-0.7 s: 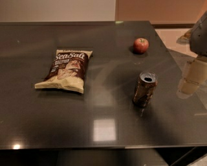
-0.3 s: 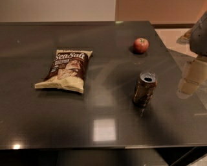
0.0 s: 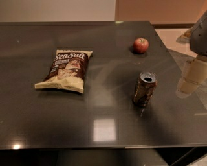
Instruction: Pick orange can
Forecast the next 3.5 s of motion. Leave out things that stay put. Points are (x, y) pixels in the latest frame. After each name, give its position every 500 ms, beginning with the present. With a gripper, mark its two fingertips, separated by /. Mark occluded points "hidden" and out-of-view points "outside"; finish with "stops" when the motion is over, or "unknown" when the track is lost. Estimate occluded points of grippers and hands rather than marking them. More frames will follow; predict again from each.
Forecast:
orange soda can: (145, 89) (145, 89) (145, 89) (145, 89) (144, 89) (144, 89) (144, 88) (144, 80)
robot gripper: (180, 95)/(177, 41) (172, 98)/(170, 45) (164, 103)/(163, 52) (158, 105)/(157, 57) (152, 102)/(151, 64) (145, 97)/(146, 71) (142, 94)/(144, 73) (142, 85)/(144, 63)

